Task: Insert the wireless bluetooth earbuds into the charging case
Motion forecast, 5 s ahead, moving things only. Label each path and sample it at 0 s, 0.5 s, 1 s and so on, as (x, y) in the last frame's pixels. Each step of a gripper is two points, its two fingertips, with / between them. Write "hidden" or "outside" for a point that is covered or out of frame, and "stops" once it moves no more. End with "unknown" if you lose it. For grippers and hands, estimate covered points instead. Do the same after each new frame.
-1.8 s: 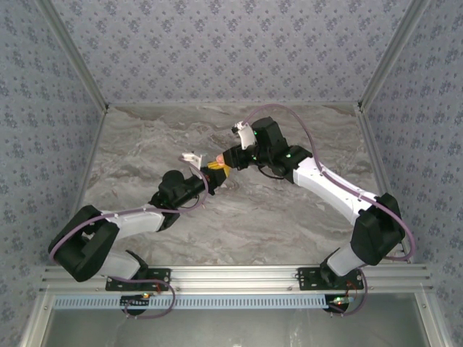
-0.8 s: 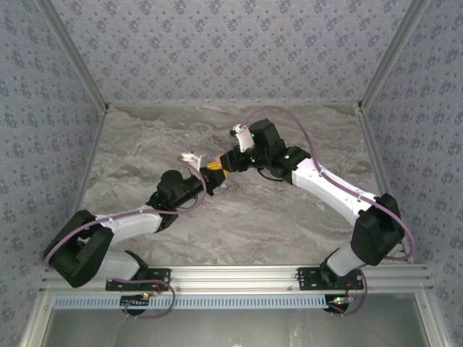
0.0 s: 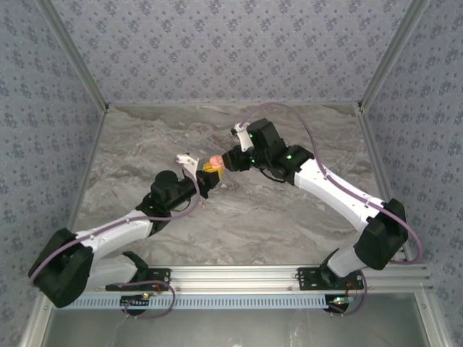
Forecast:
pink round charging case: (216, 161) (194, 163) (184, 167) (182, 167) (181, 167) (180, 167) (182, 168) stops
first pink earbud: (218, 160) (195, 162) (184, 166) (182, 166) (181, 166) (180, 166) (182, 167) stops
robot's left gripper: (217, 167)/(220, 168) (195, 168)/(198, 169) (183, 172)/(187, 173) (180, 173)/(184, 174) (179, 172)/(183, 174) (178, 172)/(182, 173) (182, 173)/(186, 175) stops
robot's right gripper: (226, 158)/(237, 153) (228, 172)/(239, 168) (207, 199)/(213, 196) (203, 210)/(209, 207) (200, 208)/(206, 205) (204, 205)/(207, 204) (233, 202)/(235, 201) (239, 203)/(247, 200) (233, 192)/(242, 188) (237, 199)/(243, 196) (236, 199)/(242, 196)

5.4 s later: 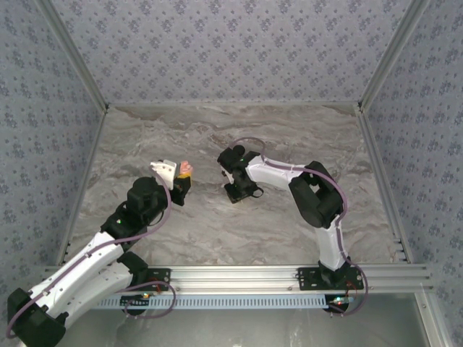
pink round charging case: (185, 168) (186, 168) (199, 171) (210, 173) (216, 169) (220, 165) (222, 159) (221, 157) stops
first pink earbud: (185, 167) (186, 167) (199, 170) (210, 172) (216, 169) (220, 165) (221, 159) hidden hidden hidden hidden
robot's left gripper: (185, 173)/(188, 174) (185, 173)/(189, 174) (199, 175)/(203, 176) (211, 178)/(213, 179) (216, 173)/(218, 175) (220, 170)/(223, 172) (224, 163)/(227, 165) (224, 160)/(227, 162) stops
robot's right gripper: (236, 199)/(241, 197) (237, 198)/(241, 197) (242, 189)/(245, 188) (244, 171)/(247, 170) (239, 158)/(242, 157) (226, 148)/(229, 147) (221, 151)/(224, 149) stops

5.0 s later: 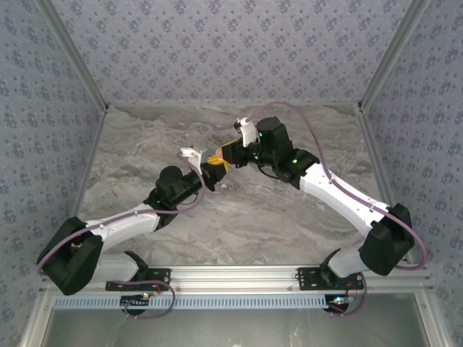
robot's right gripper: (221, 149)/(224, 148) (220, 150)/(224, 148) (220, 151)/(224, 150) (221, 152)/(224, 150) (223, 151)/(225, 150) (229, 149)/(231, 148) (229, 157)/(231, 156) (227, 159)/(229, 158) stops

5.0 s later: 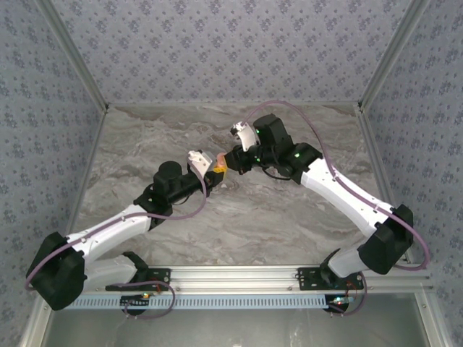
pink round charging case: (222, 159) (222, 159) (222, 159) (224, 161) (230, 164) (235, 166) (235, 167) (233, 168) (232, 168) (234, 171) (237, 173)
first pink earbud: (223, 158) hidden hidden hidden hidden (235, 168) hidden hidden hidden hidden hidden
robot's left gripper: (222, 164)/(225, 167) (222, 165)/(225, 168) (222, 164)/(225, 167) (221, 163)/(224, 166) (229, 171)/(232, 174) (234, 171)/(236, 174) (235, 171)/(236, 175) (232, 161)/(235, 163) (228, 170)/(232, 170) (235, 175)/(238, 174) (233, 176)/(240, 175)
robot's right gripper: (225, 159)/(227, 158) (222, 160)/(225, 158) (221, 162)/(225, 159) (223, 158)/(232, 153) (247, 147)/(248, 147) (238, 159)/(239, 158) (237, 161)/(238, 160) (255, 151)/(259, 150) (266, 157)/(270, 157) (267, 163)/(271, 162) (267, 163)/(272, 162)

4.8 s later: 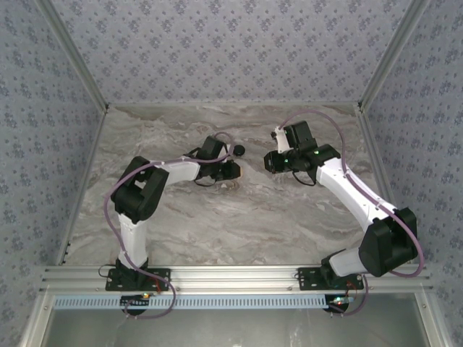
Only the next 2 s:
robot's left gripper: (236, 175)/(239, 174) (224, 174)/(238, 172) (185, 155)/(205, 157) (137, 164)/(163, 165) (130, 170)/(155, 169)
robot's right gripper: (267, 163)/(271, 162) (272, 163)/(279, 163) (303, 163)/(315, 163) (324, 165)/(339, 168) (314, 165)/(330, 166)

